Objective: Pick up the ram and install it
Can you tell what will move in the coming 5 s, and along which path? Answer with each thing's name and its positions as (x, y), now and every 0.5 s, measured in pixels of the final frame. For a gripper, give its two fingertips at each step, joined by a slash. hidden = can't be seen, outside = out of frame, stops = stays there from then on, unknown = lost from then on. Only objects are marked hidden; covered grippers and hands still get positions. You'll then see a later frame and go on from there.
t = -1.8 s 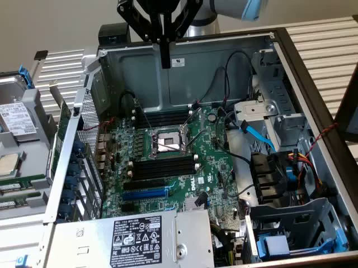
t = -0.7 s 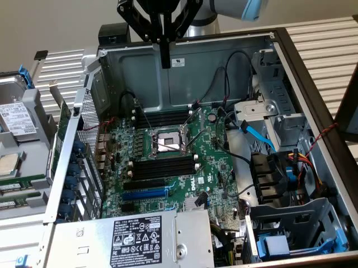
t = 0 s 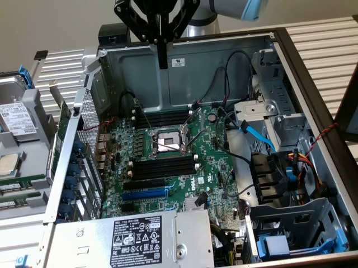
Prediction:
black two-finger gripper: (162, 69)/(166, 69) (157, 70)/(161, 70) (150, 73)/(155, 72) (141, 76)/(145, 75) (131, 79)/(135, 79) (121, 82)/(125, 82) (109, 87)/(113, 87) (95, 91)/(99, 90) (81, 94)/(85, 93) (67, 96)/(72, 95) (54, 98)/(58, 97)

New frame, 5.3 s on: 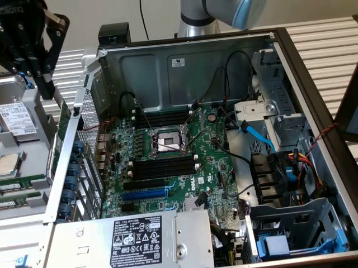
black two-finger gripper: (46, 99)/(50, 98) (33, 102)/(38, 101) (19, 105)/(24, 104) (11, 107)/(15, 106) outside outside outside outside outside outside outside

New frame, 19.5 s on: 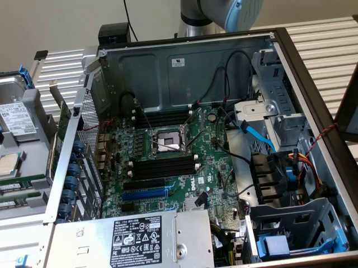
black two-finger gripper: (1, 143)/(0, 156) (1, 143)/(0, 157) (1, 144)/(0, 158) (1, 144)/(0, 159) (1, 145)/(0, 159) (1, 144)/(0, 159) (2, 142)/(0, 157) (3, 143)/(0, 159) (4, 148)/(1, 163) (6, 152)/(2, 168) (7, 156)/(3, 172)

